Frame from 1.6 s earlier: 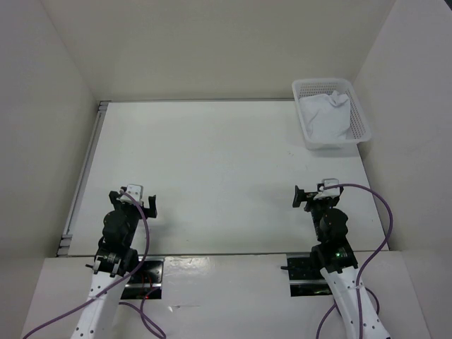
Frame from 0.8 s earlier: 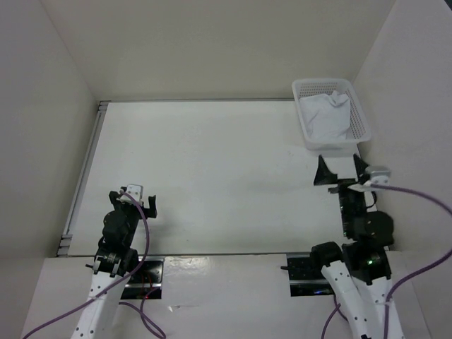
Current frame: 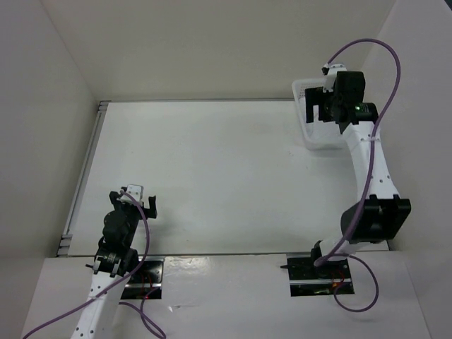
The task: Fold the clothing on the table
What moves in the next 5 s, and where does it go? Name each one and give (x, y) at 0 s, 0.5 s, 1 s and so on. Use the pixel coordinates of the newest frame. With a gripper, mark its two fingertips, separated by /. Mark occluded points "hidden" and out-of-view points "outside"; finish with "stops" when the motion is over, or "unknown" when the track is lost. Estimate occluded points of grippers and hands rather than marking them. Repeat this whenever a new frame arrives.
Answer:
white cloth garment: (326, 116) (326, 116) (325, 116) (326, 112) (314, 88) (253, 141) (232, 170) stops
robot's left gripper: (130, 192)/(154, 195) (130, 192)/(154, 195) (130, 192)/(154, 195) (130, 192)/(154, 195) (130, 192)/(154, 195) (130, 192)/(154, 195) (130, 192)/(154, 195) (130, 192)/(154, 195) (130, 192)/(154, 195) (128, 181)/(154, 187) (104, 88)/(136, 97)
robot's right gripper: (309, 114)/(335, 111) (316, 121)/(338, 122) (309, 136)/(329, 137) (321, 136)/(321, 136) (332, 63)/(332, 63) (255, 119)/(276, 103) (244, 168)/(259, 149) (263, 181)/(279, 166) (290, 171)/(312, 162) stops

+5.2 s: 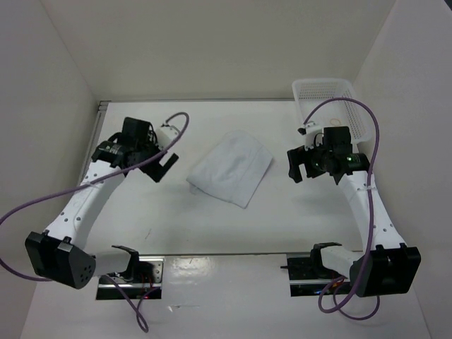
white cloth garment: (232, 170) (232, 170) (232, 170) (232, 170) (232, 170) (232, 170) (232, 170) (240, 174) (208, 175) (200, 177) (199, 182)
robot's left gripper: (147, 156)/(165, 173) (194, 186)/(193, 211) (236, 180)/(233, 202) (240, 193)/(235, 213) (243, 196)/(238, 215) (244, 193)/(241, 208) (244, 200)/(244, 200) (248, 156)/(248, 156) (187, 154)/(187, 154) (179, 163)/(179, 163) (174, 174)/(174, 174)
robot's right gripper: (290, 174)/(311, 165) (297, 170)/(318, 164) (298, 170)/(320, 165) (299, 172)/(321, 167) (302, 172)/(324, 167) (304, 171)/(327, 166) (306, 169)/(329, 165) (304, 169)/(326, 164) (296, 167)/(315, 163) (265, 162)/(280, 153) (241, 161)/(251, 153)

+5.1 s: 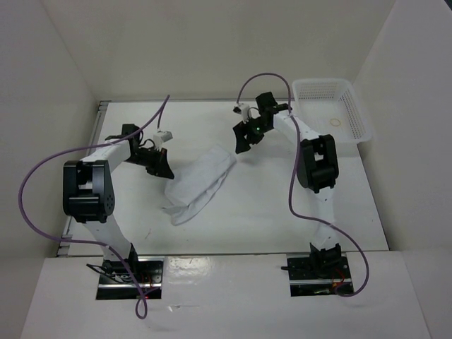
white cloth garment: (198, 184) (198, 184) (198, 184) (199, 183) (199, 175) (200, 167) (204, 168) (210, 174) (215, 179) stops
robot's left gripper: (174, 177)/(174, 177) (173, 179)/(173, 179) (173, 179)/(173, 179) (174, 179)/(174, 179) (172, 155)/(172, 155) (172, 140)/(172, 140) (163, 153)/(163, 153) (177, 165)/(177, 165) (180, 140)/(180, 140) (157, 123)/(173, 131) (162, 153)/(177, 160)
robot's right gripper: (236, 152)/(245, 144) (222, 146)/(228, 140) (213, 154)/(217, 149) (216, 150)/(216, 150) (219, 123)/(219, 123) (216, 130)/(216, 130) (245, 138)/(245, 138) (233, 154)/(233, 154) (237, 132)/(237, 131) (233, 120)/(250, 112) (233, 161)/(248, 148)

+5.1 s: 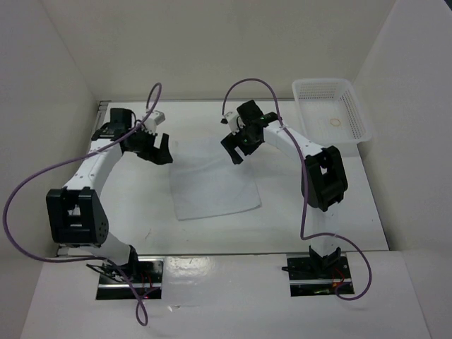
white cloth garment: (214, 179) (214, 179) (215, 177) (211, 173) (211, 174) (211, 174) (211, 174) (211, 174) (212, 174) (217, 180) (208, 188)
robot's left gripper: (156, 153)/(172, 160) (129, 164)/(149, 170) (126, 170)/(145, 174) (126, 169)/(145, 174) (125, 168)/(144, 173) (109, 168)/(132, 169) (101, 170)/(125, 169) stops
robot's right gripper: (234, 162)/(248, 149) (212, 159)/(226, 146) (204, 157)/(219, 146) (195, 150)/(211, 138) (192, 134)/(210, 121) (223, 178)/(242, 167) (216, 171)/(236, 163) (220, 155)/(240, 150) (221, 160)/(241, 155) (229, 171)/(250, 168) (221, 183)/(241, 177)

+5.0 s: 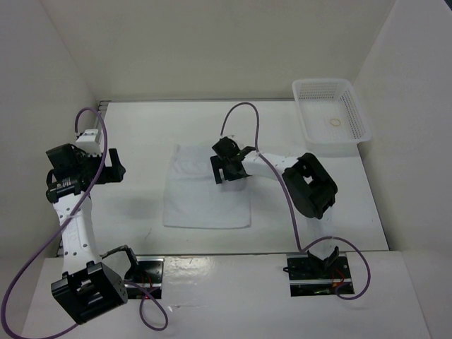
robot's left gripper: (99, 170)/(124, 169) (109, 171)/(132, 173) (142, 161)/(158, 164) (167, 155)/(174, 157) (172, 148)/(181, 151) (174, 149)/(180, 152) (178, 151)/(183, 153) (180, 154)/(182, 155) stops
robot's right gripper: (221, 181)/(242, 176) (214, 164)/(236, 154) (267, 147)/(285, 143) (260, 159)/(270, 156) (260, 158)/(268, 156) (259, 159)/(268, 157) (254, 157)/(262, 154) (247, 157)/(253, 156) (243, 154)/(248, 153) (242, 153)/(246, 153) (243, 152)/(243, 152)

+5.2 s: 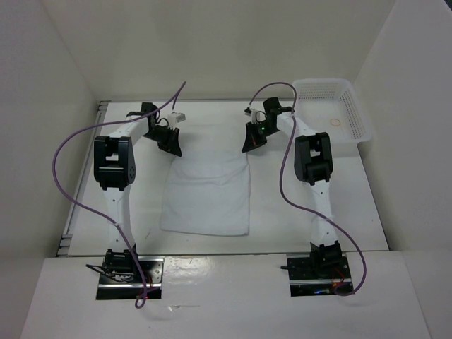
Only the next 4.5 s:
white cloth garment: (208, 193) (211, 179) (213, 165) (211, 173) (212, 183) (209, 188) stops
robot's left gripper: (181, 155)/(181, 155) (180, 135)/(180, 135) (176, 130)/(177, 130) (173, 153)/(173, 153) (173, 175)/(173, 175) (163, 173)/(169, 180) (141, 168)/(152, 176) (119, 168)/(140, 173) (105, 171)/(129, 172) (105, 170)/(128, 172)
robot's right gripper: (243, 152)/(243, 152) (244, 135)/(244, 135) (247, 118)/(247, 118) (252, 140)/(252, 140) (250, 156)/(250, 156) (246, 183)/(254, 171) (233, 188)/(242, 174) (215, 183)/(229, 172) (193, 200)/(209, 187) (199, 201)/(215, 187)

